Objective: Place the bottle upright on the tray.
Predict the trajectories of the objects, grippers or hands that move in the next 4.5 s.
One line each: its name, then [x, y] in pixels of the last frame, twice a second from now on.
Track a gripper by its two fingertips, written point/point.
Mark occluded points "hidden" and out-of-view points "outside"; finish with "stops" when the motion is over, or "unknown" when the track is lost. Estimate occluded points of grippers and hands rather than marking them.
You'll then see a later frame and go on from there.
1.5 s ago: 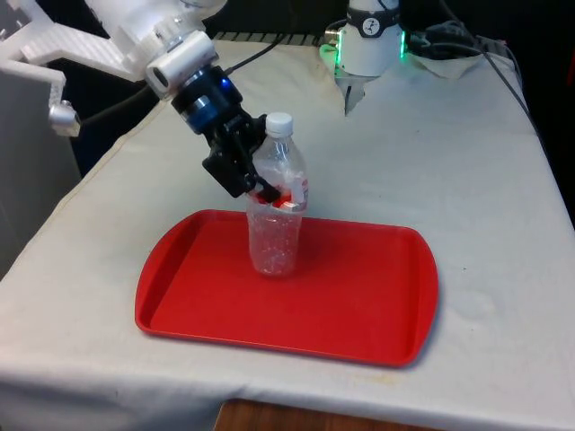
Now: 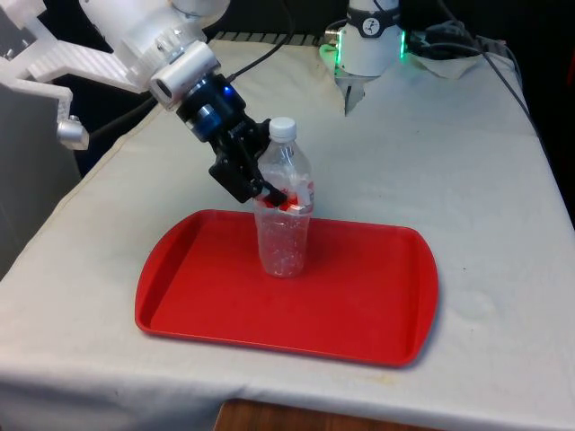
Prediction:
gripper: [282, 201]/[296, 177] [274, 200]/[293, 173] [265, 199]/[290, 168] [257, 198]/[287, 164] [244, 184]/[276, 151] [234, 164]/[267, 133] [228, 138]/[263, 109] [232, 111]/[268, 84] [242, 83]/[278, 59] [249, 66]/[284, 44]

